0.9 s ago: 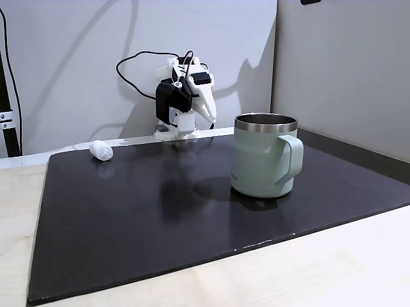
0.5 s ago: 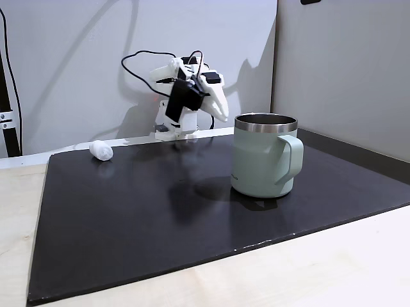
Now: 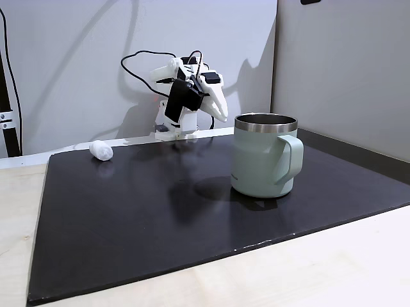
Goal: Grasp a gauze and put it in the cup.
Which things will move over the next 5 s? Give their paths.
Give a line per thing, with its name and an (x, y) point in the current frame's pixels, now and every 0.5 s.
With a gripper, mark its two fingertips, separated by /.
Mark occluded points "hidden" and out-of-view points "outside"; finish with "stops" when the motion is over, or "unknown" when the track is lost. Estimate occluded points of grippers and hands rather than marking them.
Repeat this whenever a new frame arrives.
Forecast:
white robot gripper: (224, 122)/(226, 119) (224, 114)/(226, 111) (198, 92)/(201, 90) (172, 71)/(175, 69) (132, 74)/(136, 73) (101, 89)/(104, 89) (73, 100)/(101, 102) (70, 115)/(109, 116) (84, 134)/(121, 131) (90, 147)/(125, 143) (89, 154)/(123, 149)

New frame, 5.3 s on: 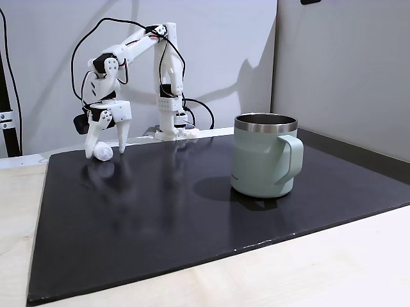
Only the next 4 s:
white gauze roll: (102, 151) (112, 128) (123, 106) (133, 83) (162, 70) (204, 74) (247, 82) (273, 93) (275, 93)
white robot gripper: (88, 157)/(122, 153) (100, 135)/(127, 131) (112, 113)/(133, 110) (124, 91)/(139, 88) (155, 78)/(167, 76) (200, 83)/(207, 79) (244, 91)/(247, 86) (272, 103)/(272, 96) (275, 102)/(274, 96)

